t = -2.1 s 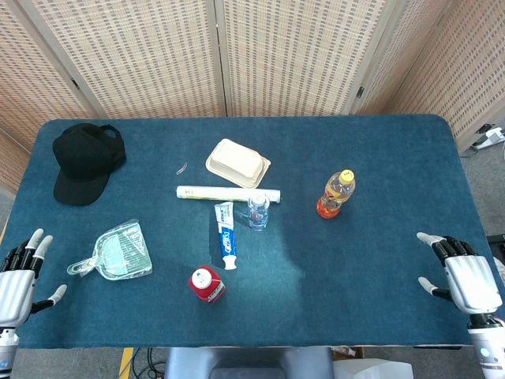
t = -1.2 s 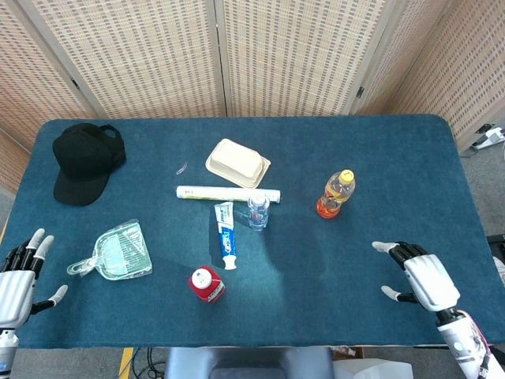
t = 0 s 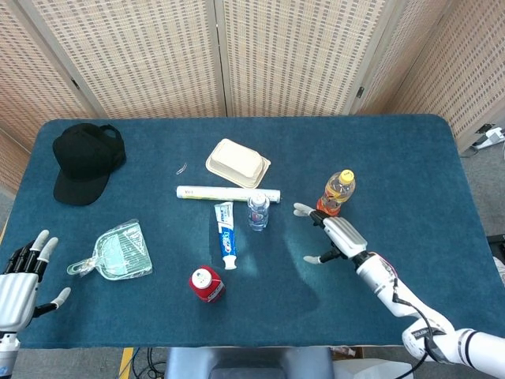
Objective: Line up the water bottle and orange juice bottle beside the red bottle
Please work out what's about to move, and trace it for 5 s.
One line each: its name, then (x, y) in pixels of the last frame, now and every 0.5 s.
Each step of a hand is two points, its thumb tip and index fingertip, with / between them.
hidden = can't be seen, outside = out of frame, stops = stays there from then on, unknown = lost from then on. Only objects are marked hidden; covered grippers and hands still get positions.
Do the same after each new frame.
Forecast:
clear water bottle: (258, 212) (258, 212) (258, 212) (258, 211) (263, 217) (273, 239) (269, 268) (259, 279) (255, 282) stops
right robot hand: (305, 258)/(294, 206) (282, 244)/(276, 192) (266, 233)/(261, 185) (257, 229)/(251, 193) (263, 229)/(253, 204) (275, 252)/(261, 227) (273, 280)/(255, 258) (263, 290)/(244, 270) (260, 294)/(241, 274) (261, 298)/(240, 271) (276, 294)/(249, 245)

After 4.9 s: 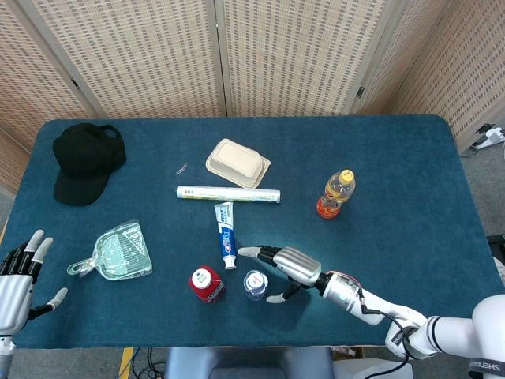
orange juice bottle with yellow cap: (335, 194) (335, 194) (335, 194) (335, 194) (335, 194) (335, 194) (334, 198) (336, 207) (319, 246) (302, 271) (300, 281)
left robot hand: (65, 289)/(52, 238) (68, 287)/(54, 236) (71, 286)/(58, 235) (72, 285)/(60, 235) (71, 286)/(59, 235) (69, 286)/(56, 235) (71, 286)/(59, 235) stops
right robot hand: (267, 299)/(239, 251) (308, 275)/(290, 222) (350, 274)/(342, 217) (366, 262)/(371, 203) (354, 235)/(366, 179) (338, 220)/(351, 169) (333, 210)/(340, 179) (336, 217)/(340, 187) (324, 258)/(312, 227) (308, 283)/(292, 256) (306, 294)/(289, 266)

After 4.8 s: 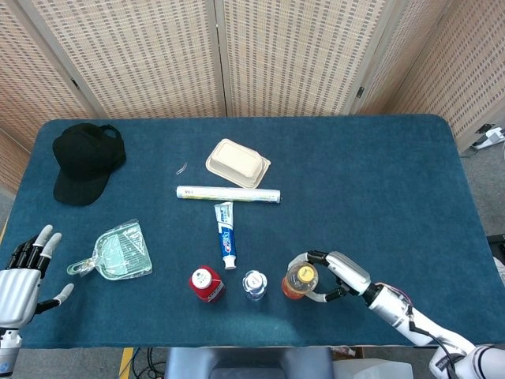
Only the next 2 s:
right robot hand: (305, 293)/(289, 266) (307, 295)/(289, 267) (310, 298)/(289, 261) (329, 289)/(312, 238) (377, 257)/(368, 214)

